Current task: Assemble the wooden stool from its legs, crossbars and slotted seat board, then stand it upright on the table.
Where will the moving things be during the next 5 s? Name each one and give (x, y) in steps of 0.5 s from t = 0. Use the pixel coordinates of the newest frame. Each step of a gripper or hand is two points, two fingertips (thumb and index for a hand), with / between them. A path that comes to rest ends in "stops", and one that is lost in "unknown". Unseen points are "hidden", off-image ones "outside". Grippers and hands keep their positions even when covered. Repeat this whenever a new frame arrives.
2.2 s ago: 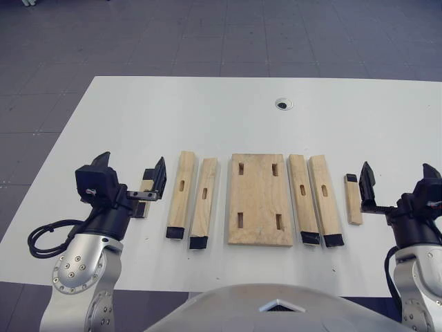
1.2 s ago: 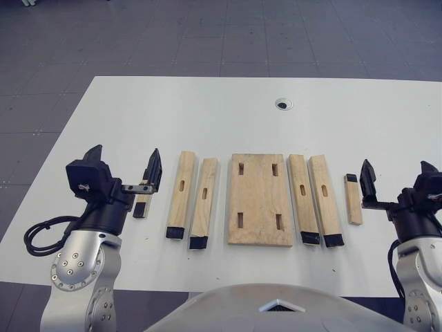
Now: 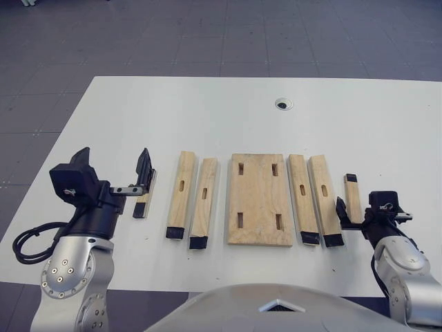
short wooden crossbar with one black end: (354, 199) (354, 199) (354, 199) (354, 199) (315, 168) (278, 145) (255, 155) (239, 164) (240, 164) (236, 163) (232, 161)
left gripper: (88, 147)/(146, 148) (84, 148)/(142, 148) (82, 149)/(139, 149) (81, 149)/(139, 149) (147, 145)/(186, 146) (207, 143)/(231, 144) (227, 147)/(252, 148) (233, 146)/(260, 148) (238, 144)/(251, 145) (237, 143)/(245, 144) (234, 142)/(240, 143)
right gripper: (338, 197)/(381, 199) (331, 201)/(371, 203) (332, 198)/(370, 201) (343, 199)/(361, 201) (307, 175)/(324, 170) (274, 157)/(290, 147) (252, 168)/(268, 156) (237, 177)/(253, 164) (237, 176)/(252, 163) (235, 178)/(255, 161) (233, 181)/(259, 159)

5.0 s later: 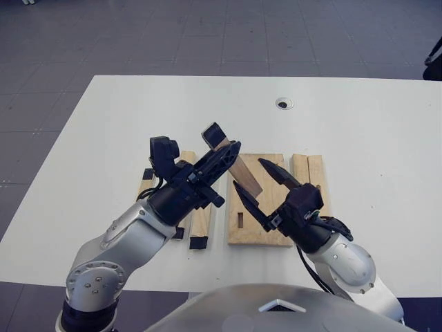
short wooden crossbar with one black end: (232, 161) (210, 162) (188, 163) (170, 164) (170, 164) (172, 163) (174, 167) (177, 169) (179, 171) (175, 171) (175, 171)
left gripper: (234, 142)/(240, 143) (209, 144)/(215, 145) (184, 147)/(191, 147) (164, 150)/(171, 150) (165, 150)/(173, 149) (167, 149)/(175, 148) (169, 154)/(177, 153) (173, 155)/(180, 155) (175, 159)/(183, 159) (165, 160)/(181, 159) (150, 121)/(179, 120)
right gripper: (233, 181)/(259, 159) (275, 159)/(311, 147) (316, 138)/(363, 135) (348, 121)/(404, 125) (345, 122)/(401, 125) (343, 123)/(398, 126) (344, 122)/(400, 125) (347, 120)/(404, 124) (350, 119)/(407, 122) (348, 119)/(406, 122) (346, 119)/(402, 123)
human hand: outside outside outside (406, 43)/(400, 46) (410, 52)/(404, 55) (417, 61)/(411, 63) (419, 65)/(413, 65) (421, 70)/(416, 70) (425, 75)/(419, 74) (429, 77)/(423, 77) (430, 77)/(424, 78)

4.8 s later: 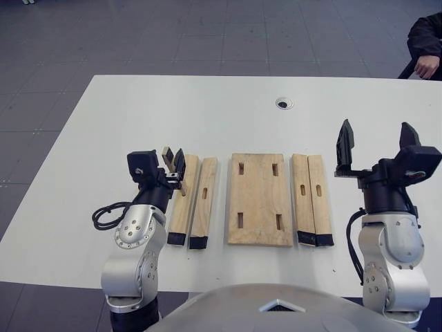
short wooden crossbar with one black end: (175, 171) (175, 171) (175, 171) (175, 174) (175, 175) (203, 186) (217, 192) (217, 189) (214, 132) (232, 72) (247, 60)
slotted wooden leg with black tip: (183, 199) (183, 199) (183, 199) (182, 202) (182, 203) (185, 202) (186, 202) (186, 199) (182, 153) (220, 106) (257, 97)
slotted wooden leg with black tip: (204, 203) (204, 203) (204, 203) (204, 203) (204, 203) (205, 203) (207, 198) stops
left gripper: (153, 150)/(181, 149) (144, 77)/(177, 76) (145, 64)/(177, 63) (157, 97)/(183, 95) (128, 138)/(160, 136) (141, 208)/(175, 211) (162, 230)/(193, 236) (172, 224)/(196, 227) (170, 188)/(191, 184) (194, 154)/(210, 151) (212, 151)/(226, 151)
right gripper: (347, 119)/(404, 122) (344, 120)/(400, 123) (343, 118)/(399, 122) (344, 118)/(400, 122) (346, 119)/(402, 123) (348, 119)/(405, 122) (346, 118)/(403, 121) (347, 119)/(403, 123) (357, 114)/(411, 119) (363, 125)/(366, 107) (344, 143)/(316, 108)

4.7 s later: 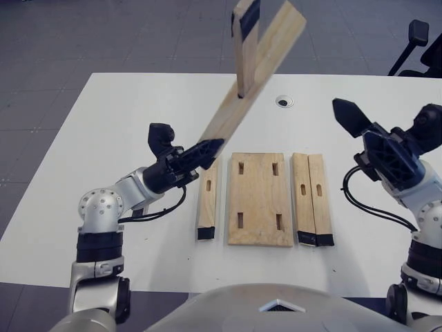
short wooden crossbar with one black end: (245, 47) (247, 69) (250, 92) (252, 114) (247, 111) (236, 118) (260, 70) (277, 49) (271, 76) (261, 102) (257, 113)
slotted wooden leg with black tip: (247, 86) (263, 103) (278, 120) (294, 137) (300, 133) (312, 110) (322, 74) (319, 66) (309, 80) (300, 100) (295, 111)
left gripper: (209, 141)/(224, 140) (214, 158)/(227, 158) (218, 175)/(231, 176) (222, 192)/(235, 194) (224, 194)/(237, 198) (224, 176)/(240, 176) (230, 165)/(244, 169) (249, 178)/(255, 177) (273, 201)/(271, 181) (271, 207)/(268, 187) (270, 207)/(266, 186)
right gripper: (365, 133)/(334, 100) (330, 149)/(305, 113) (295, 164)/(276, 127) (260, 180)/(247, 140) (262, 174)/(250, 144) (273, 159)/(272, 135) (290, 103)/(303, 93) (295, 81)/(311, 76) (288, 98)/(303, 88) (281, 120)/(294, 106) (277, 131)/(290, 116)

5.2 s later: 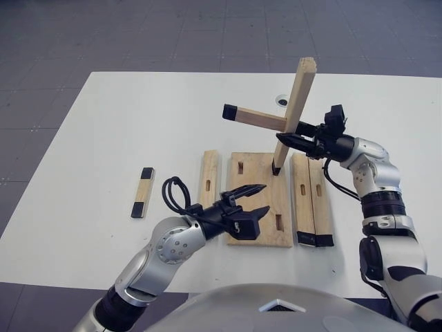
short wooden crossbar with one black end: (255, 118) (252, 122) (260, 123) (259, 122) (256, 125) (254, 128) stops
slotted wooden leg with black tip: (294, 116) (289, 120) (298, 123) (296, 124) (293, 127) (291, 130) stops
wooden seat board with four slots: (260, 200) (259, 200) (259, 192) (256, 195) (254, 199) (252, 204) stops
left gripper: (269, 206)/(266, 185) (269, 205)/(264, 185) (268, 207)/(264, 187) (268, 208)/(264, 187) (269, 211)/(265, 190) (270, 213)/(266, 192) (262, 211)/(259, 191) (253, 205)/(250, 186) (253, 198)/(259, 204) (249, 193)/(261, 210) (247, 196)/(258, 211)
right gripper: (276, 135)/(289, 120) (271, 139)/(284, 126) (277, 144)/(290, 131) (274, 149)/(287, 136) (273, 158)/(283, 145) (272, 167)/(279, 154) (277, 172)/(283, 150) (315, 163)/(324, 129) (340, 53)/(385, 41) (302, 20)/(354, 8) (265, 42)/(309, 24)

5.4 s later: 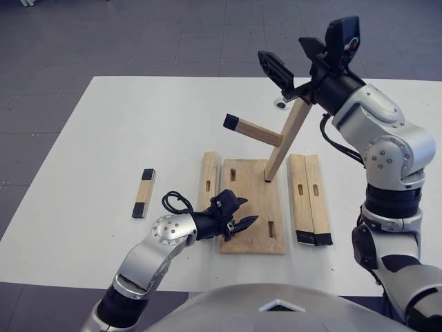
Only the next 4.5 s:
slotted wooden leg with black tip: (318, 200) (318, 200) (318, 200) (322, 199) (325, 198) (328, 191) (329, 187) (337, 184) (350, 178) (364, 173)
left gripper: (248, 200)/(258, 216) (243, 194)/(256, 210) (239, 188)/(253, 204) (233, 183)/(250, 199) (234, 183)/(250, 199) (234, 184)/(250, 200) (234, 184)/(250, 200) (234, 185)/(250, 202) (234, 188)/(250, 204) (234, 190)/(250, 206)
right gripper: (259, 52)/(299, 39) (282, 119)/(321, 105) (306, 186)/(344, 171) (323, 243)/(358, 225) (317, 241)/(349, 220) (326, 235)/(360, 214) (319, 234)/(351, 213) (321, 229)/(348, 211) (342, 216)/(365, 203) (363, 203)/(382, 195)

